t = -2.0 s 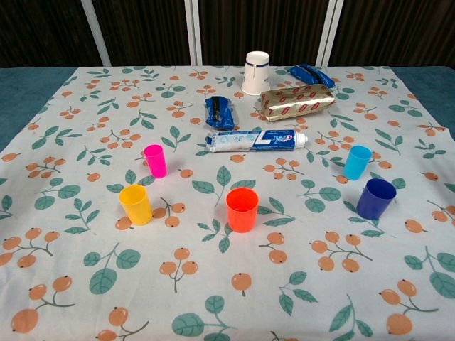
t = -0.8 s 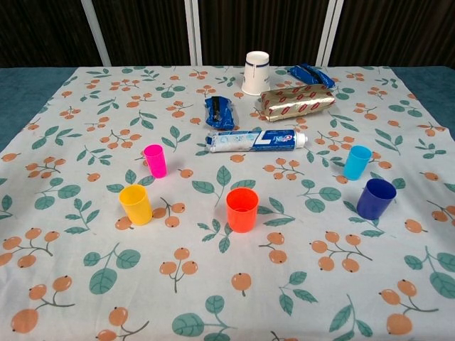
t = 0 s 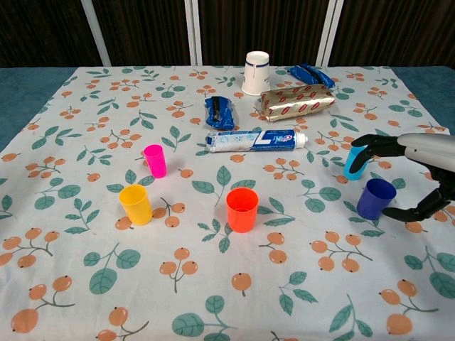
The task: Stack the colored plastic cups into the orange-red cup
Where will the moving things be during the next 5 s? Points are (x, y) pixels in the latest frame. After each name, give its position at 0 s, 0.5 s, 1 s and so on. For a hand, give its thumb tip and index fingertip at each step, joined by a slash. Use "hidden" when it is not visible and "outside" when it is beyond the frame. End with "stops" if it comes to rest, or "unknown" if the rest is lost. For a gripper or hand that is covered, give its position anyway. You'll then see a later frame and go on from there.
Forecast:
dark blue plastic cup: (376, 199) (376, 199) (376, 199) (375, 198) (349, 175) (280, 183) (249, 188) (239, 189) (239, 194) (242, 206) (242, 209)
right robot hand: (384, 211)/(351, 171) (385, 209)/(359, 178) (389, 207)/(369, 182) (387, 204)/(371, 181) (363, 180)/(345, 158) (292, 185)/(274, 163) (260, 190)/(243, 168) (250, 192)/(234, 170) (267, 186)/(247, 156) (322, 162)/(289, 107) outside

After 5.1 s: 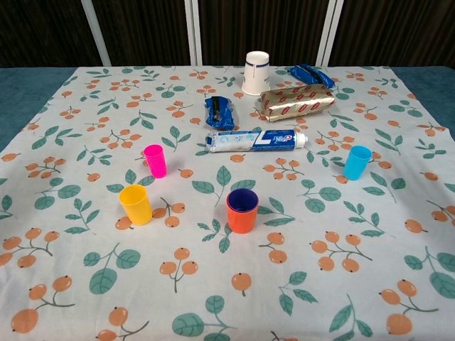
yellow plastic cup: (136, 205) (136, 205) (136, 205) (136, 205) (136, 205) (136, 205) (136, 202) (158, 190) (203, 176) (237, 180) (243, 190)
left robot hand: outside (5, 183)/(72, 99) (86, 201)/(145, 143) (119, 207)/(163, 166) (119, 211)/(155, 177) (123, 209)/(148, 186) (124, 204)/(145, 185) (147, 192)/(167, 173) (192, 178)/(213, 157) (227, 183)/(248, 161) (233, 191)/(254, 169)

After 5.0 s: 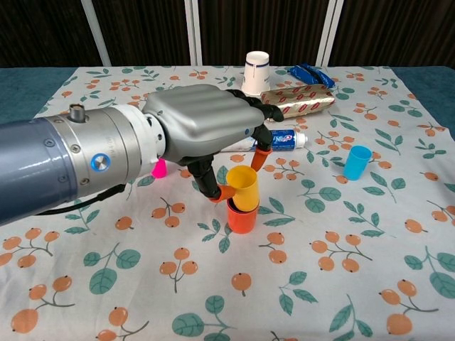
yellow plastic cup: (243, 188) (242, 207) stops
light blue plastic cup: (357, 163) (357, 163) (357, 163) (357, 163) (357, 163) (357, 163) (357, 163) (357, 162) (351, 157) (335, 152) (313, 159)
left robot hand: (235, 190)/(254, 170) (205, 193)/(245, 146) (131, 124)/(186, 30) (0, 107)/(26, 8) outside outside outside outside outside outside outside
right robot hand: outside outside outside (443, 160)/(410, 100) (385, 169)/(358, 128) (371, 166)/(353, 142) (369, 166)/(356, 148) (365, 164)/(354, 148) (359, 158)/(349, 142) (346, 152)/(332, 134) (325, 160)/(309, 140)

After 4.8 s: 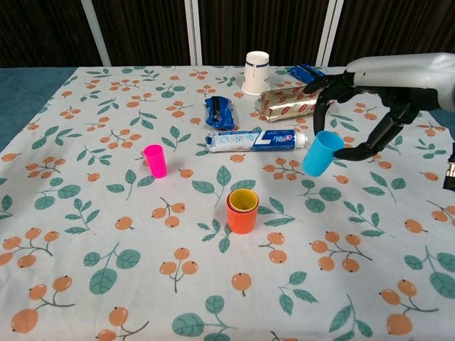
light blue plastic cup: (323, 153) (294, 170) (274, 174) (259, 179) (251, 181) (248, 190) (244, 203) stops
left robot hand: outside outside outside outside outside outside outside outside (11, 156)/(52, 72) (78, 152)/(117, 92) (124, 156)/(149, 120)
right robot hand: (335, 154)/(318, 135) (304, 171)/(289, 151) (284, 177)/(270, 156) (269, 182)/(255, 161) (260, 184)/(245, 163) (262, 186)/(245, 161) (286, 174)/(255, 129) (417, 138)/(384, 70) outside outside outside

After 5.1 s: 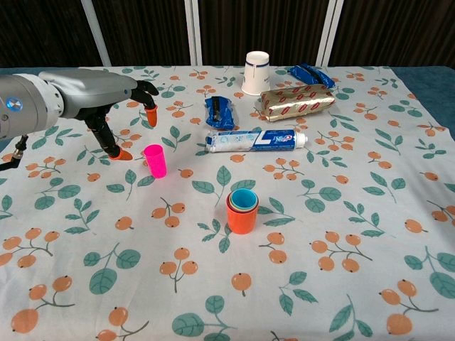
pink plastic cup: (156, 161) (156, 161) (156, 161) (155, 160) (151, 159) (156, 154) (184, 147) (219, 156) (235, 176) (241, 189) (243, 205)
left robot hand: (131, 158)/(153, 126) (140, 161)/(156, 136) (148, 163)/(162, 143) (152, 165)/(164, 147) (147, 163)/(157, 147) (152, 159)/(162, 144) (180, 152)/(191, 137) (215, 161)/(228, 144) (230, 182)/(245, 165) (234, 193)/(256, 169) (217, 189)/(266, 131)

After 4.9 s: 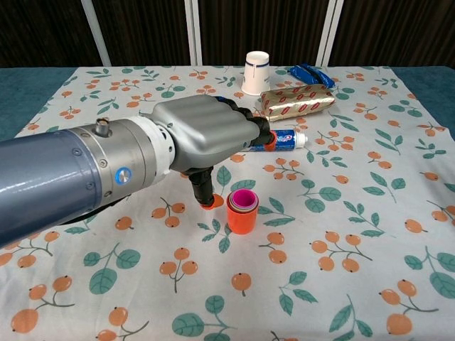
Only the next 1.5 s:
left robot hand: (222, 201)/(271, 148) (196, 142)/(247, 60) (30, 136)/(50, 46) outside

